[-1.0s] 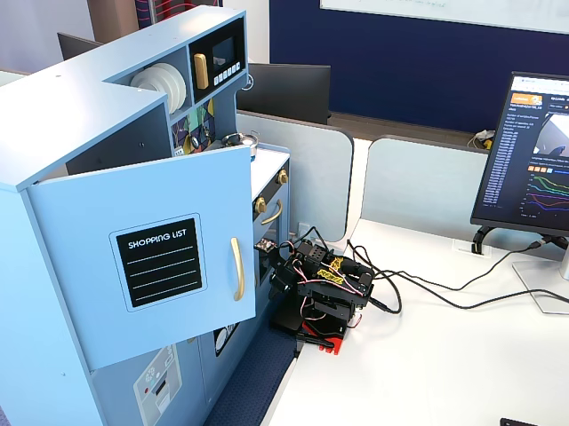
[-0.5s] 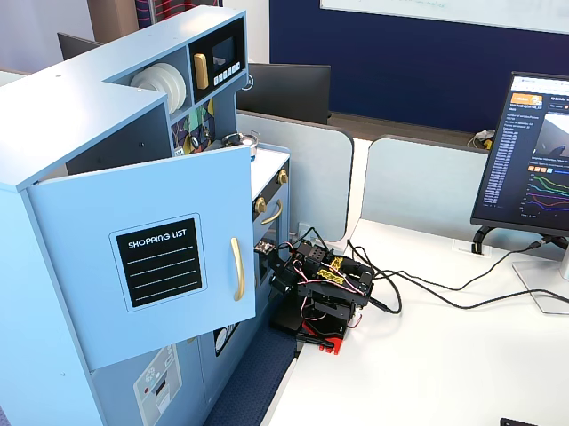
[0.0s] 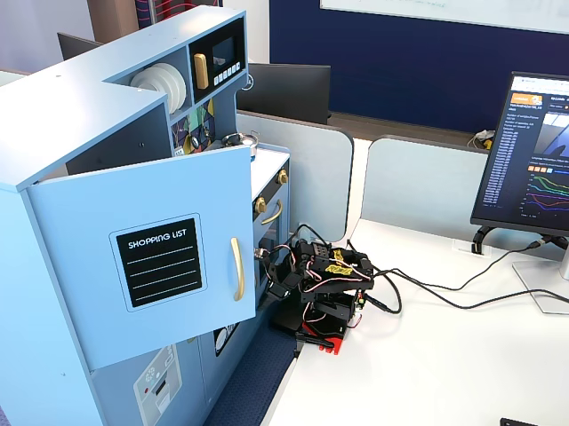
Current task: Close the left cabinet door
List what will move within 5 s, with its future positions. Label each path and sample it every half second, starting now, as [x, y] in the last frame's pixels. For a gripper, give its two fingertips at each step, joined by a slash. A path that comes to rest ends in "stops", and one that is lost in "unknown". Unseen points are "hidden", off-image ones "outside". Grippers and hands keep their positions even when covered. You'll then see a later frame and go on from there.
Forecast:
light blue cabinet door with shopping list: [153, 252] [153, 252] [153, 252] [153, 252] [152, 251] [147, 245] [141, 239] [128, 232] [116, 228] stops
black robot gripper: [256, 309]/[260, 310] [241, 286]/[248, 290] [251, 264]/[262, 271] [264, 265]/[274, 273] [256, 281]/[266, 291] [230, 272]/[239, 283] [204, 263]/[212, 276] [185, 243]/[190, 256] [169, 239]/[172, 251] [172, 245]/[178, 256] [189, 234]/[194, 246]

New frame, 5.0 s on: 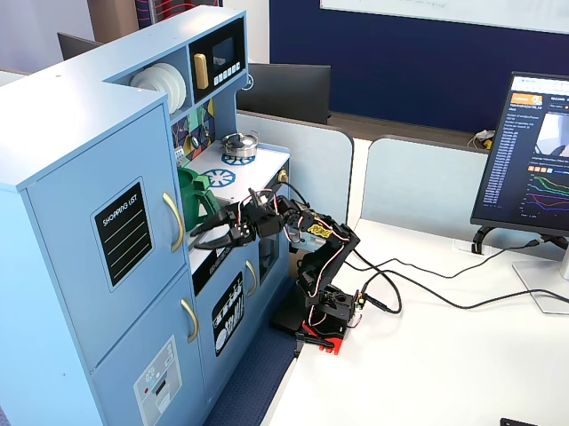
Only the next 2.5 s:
black robot gripper: [189, 234]/[194, 246] [196, 220]/[208, 226] [234, 249]/[241, 252] [266, 292]/[269, 295] [268, 297]/[270, 300] [268, 296]/[270, 299]

